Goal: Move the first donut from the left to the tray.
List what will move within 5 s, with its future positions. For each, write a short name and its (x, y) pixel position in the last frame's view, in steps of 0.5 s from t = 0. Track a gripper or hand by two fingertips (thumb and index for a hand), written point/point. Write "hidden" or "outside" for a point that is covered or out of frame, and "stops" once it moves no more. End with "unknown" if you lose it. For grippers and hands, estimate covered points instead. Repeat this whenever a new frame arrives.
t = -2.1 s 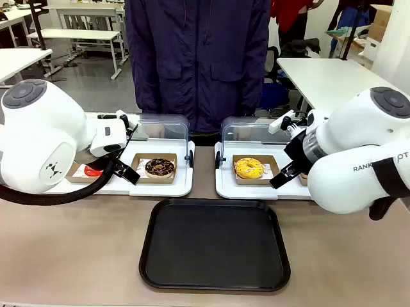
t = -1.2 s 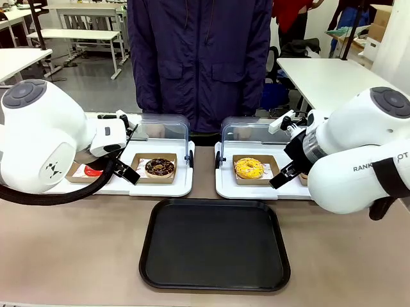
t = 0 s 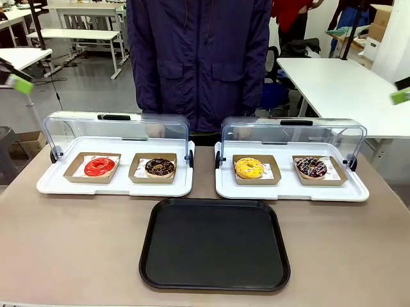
robot's left gripper: (27, 92)/(29, 83) outside/(4, 79) stops
robot's right gripper: (404, 86)/(399, 98) outside outside stops

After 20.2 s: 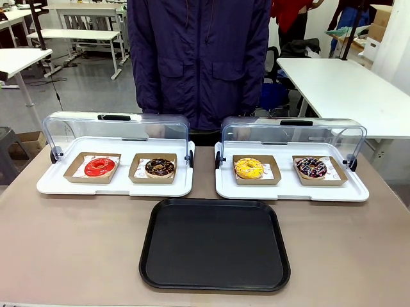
hand on the left: (162, 138)/(157, 144) (122, 94)/(122, 108) (94, 96)/(91, 113) (90, 99)/(86, 116) stops
hand on the right: (236, 139)/(241, 146) (235, 139)/(240, 146) (234, 139)/(238, 146) (225, 134)/(229, 141) (223, 133)/(227, 140) (231, 137)/(235, 144) (236, 139)/(240, 146) stops
robot's left gripper: outside/(5, 77) outside/(5, 77) outside/(5, 77) outside/(5, 77) outside/(5, 77) (6, 95)/(13, 80) (25, 124)/(39, 105) (47, 159)/(61, 138) (62, 175)/(73, 154) (62, 175)/(73, 154) (66, 182)/(77, 161)

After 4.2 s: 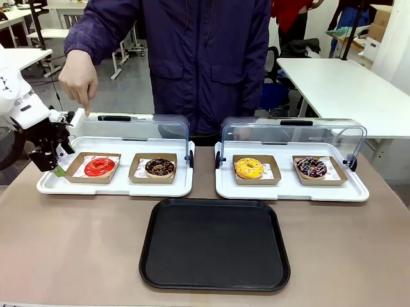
red glazed donut in cardboard box: (94, 168) (94, 168) (94, 168) (94, 168) (94, 168) (94, 168) (95, 167) (95, 163) (94, 159) (117, 165) (146, 172)
hand on the left: (92, 99)/(88, 116) (91, 99)/(88, 116) (91, 99)/(88, 116) (91, 99)/(88, 116) (91, 99)/(88, 116) (91, 99)/(88, 116) (97, 102)/(93, 118) (125, 116)/(121, 127) (154, 130)/(149, 137) (161, 133)/(157, 139) (163, 134)/(158, 140)
robot's left gripper: (61, 174)/(72, 153) (64, 178)/(74, 157) (68, 184)/(79, 163) (67, 186)/(78, 165) (71, 184)/(79, 168) (71, 181)/(74, 176) (73, 181)/(75, 179) (73, 181)/(73, 181) (73, 176)/(74, 176) (79, 155)/(79, 154) (116, 177)/(116, 177)

